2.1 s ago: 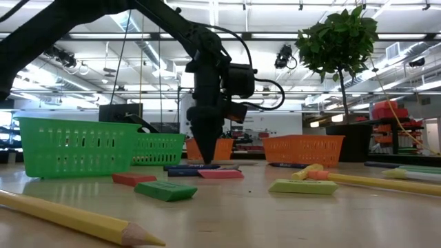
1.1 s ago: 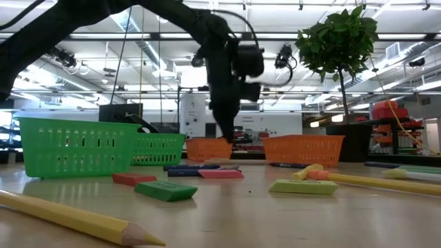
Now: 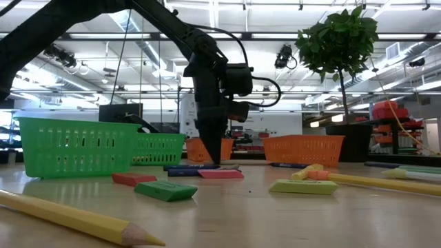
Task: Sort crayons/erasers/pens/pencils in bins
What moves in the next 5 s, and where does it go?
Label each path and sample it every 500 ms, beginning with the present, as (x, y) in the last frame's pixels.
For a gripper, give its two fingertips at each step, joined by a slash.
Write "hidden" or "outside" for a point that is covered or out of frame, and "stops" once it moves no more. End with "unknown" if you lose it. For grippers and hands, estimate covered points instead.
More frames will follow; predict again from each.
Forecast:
tan wooden pencil: (238, 162) (242, 159) (241, 144) (211, 110) (184, 114) (169, 123) (158, 130) hidden hidden hidden hidden
orange plastic basket: (303, 150) (308, 150) (317, 150) stops
robot's left gripper: (214, 174)/(214, 174) (219, 174)/(219, 174) (230, 144)/(230, 144) (193, 111)/(193, 110) (174, 111)/(175, 111) (154, 128)/(156, 127) (147, 128)/(156, 127) (179, 92)/(195, 84) (217, 16)/(227, 3) (199, 19)/(207, 11) (195, 25)/(200, 17)
robot's right gripper: outside outside outside outside outside outside outside outside/(316, 7) outside outside (346, 85)/(351, 87)

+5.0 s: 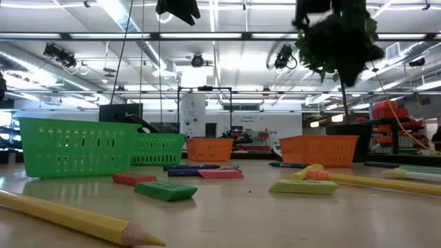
dark pen: (393, 165) (393, 165) (393, 165) (390, 165) (389, 165) (384, 158) (366, 138) (332, 115) (324, 129) hidden hidden
robot's left gripper: (195, 25)/(200, 17) (191, 27)/(196, 20) (186, 31)/(191, 24) (187, 30)/(192, 24) (183, 32)/(187, 26) (183, 32)/(188, 26) (184, 32)/(188, 26) (188, 30)/(192, 24) (188, 30)/(192, 24) (193, 28)/(196, 23) (189, 29)/(193, 24)
robot's right gripper: (346, 85)/(351, 87) (385, 140)/(393, 140) (392, 168)/(401, 168) (393, 172)/(401, 172) (394, 174)/(397, 174) (389, 167)/(392, 167) (373, 138)/(376, 139) (326, 115)/(329, 115) (319, 128)/(326, 130) (282, 106)/(289, 109) (270, 126)/(277, 128)

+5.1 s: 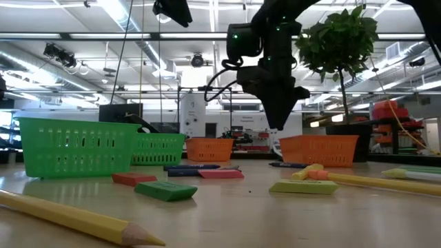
robot's left gripper: (188, 28)/(192, 23) (182, 19)/(186, 13) (181, 20)/(186, 15) (181, 20)/(186, 15) (183, 20)/(186, 14) (193, 11)/(195, 4) (193, 10)/(196, 2) (193, 10)/(196, 2) (194, 9)/(196, 1) (198, 23)/(201, 15) (195, 26)/(198, 15)
robot's right gripper: (273, 127)/(279, 129) (277, 131)/(283, 132) (276, 131)/(281, 132) (270, 130)/(277, 132) (247, 127)/(253, 129) (274, 131)/(279, 132) (278, 137)/(282, 139) (280, 137)/(284, 139) (250, 119)/(255, 122) (229, 112)/(236, 117) (281, 99)/(294, 103)

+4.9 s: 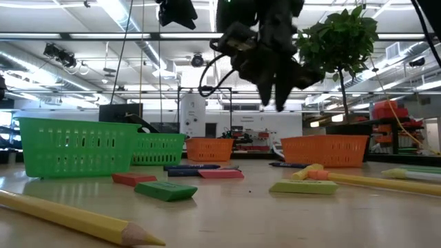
robot's left gripper: (195, 28)/(197, 18) (195, 26)/(201, 14) (204, 13)/outside outside (292, 41)/(300, 33) (298, 82)/(305, 77) (303, 113)/(318, 104) (302, 151)/(324, 146) (291, 168)/(311, 168) (280, 173)/(293, 177) (281, 173)/(289, 177)
robot's right gripper: (268, 102)/(280, 107) (347, 85)/(357, 89) (345, 16)/(359, 26) outside outside outside outside stops

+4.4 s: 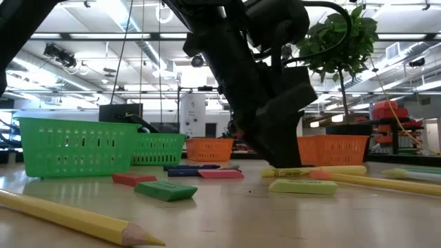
yellow highlighter pen: (314, 172) (314, 172) (314, 172) (314, 172) (314, 172) (314, 172) (317, 170) (319, 169) (310, 169) (292, 166) (279, 153)
robot's left gripper: (283, 172)/(297, 175) (280, 173)/(289, 177) (278, 173)/(283, 175) (279, 172)/(279, 172) (333, 117)/(338, 115) (321, 161)/(331, 162) (321, 175)/(333, 178) (313, 180)/(320, 183) (304, 184)/(307, 185) (289, 178)/(292, 179) (297, 144)/(299, 144)

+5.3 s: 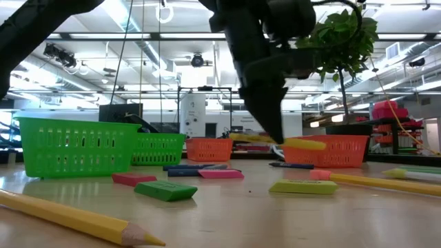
yellow highlighter pen: (277, 141) (257, 150) (237, 160) (229, 164) (229, 164) (229, 164) (229, 164) (229, 164) (229, 164) (232, 164) (237, 165)
robot's left gripper: (278, 143)/(279, 142) (272, 101)/(274, 100) (256, 87)/(256, 87) (256, 75)/(256, 74) (251, 94)/(250, 91) (238, 116)/(237, 115) (246, 116)/(245, 112) (254, 132)/(251, 128) (242, 146)/(241, 145) (238, 160)/(237, 160) (230, 164)/(230, 165)
robot's right gripper: outside/(361, 1) outside outside outside outside outside (335, 44)/(343, 46) (340, 64)/(348, 67) (344, 52)/(351, 57) (347, 37)/(354, 45) (368, 23)/(372, 34)

